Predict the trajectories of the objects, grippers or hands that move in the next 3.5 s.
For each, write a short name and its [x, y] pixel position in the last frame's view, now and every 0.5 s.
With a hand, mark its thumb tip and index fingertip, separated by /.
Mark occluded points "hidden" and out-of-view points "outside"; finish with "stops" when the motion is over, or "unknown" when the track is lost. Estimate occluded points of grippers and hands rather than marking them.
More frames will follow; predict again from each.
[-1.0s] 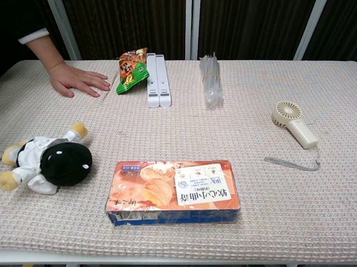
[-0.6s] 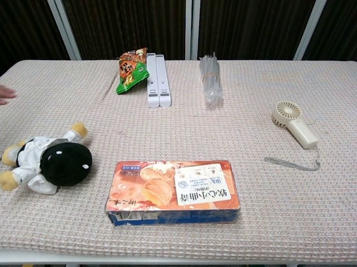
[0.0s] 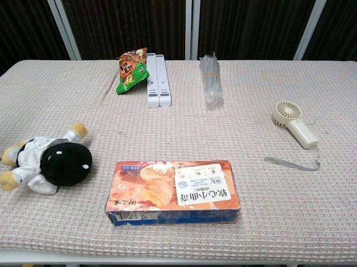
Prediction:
right robot hand: outside [356, 148]/[336, 110] [340, 160]/[301, 119] [334, 161]/[296, 121] [336, 159]/[298, 119] [336, 162]/[298, 120] [334, 159]/[297, 119] outside

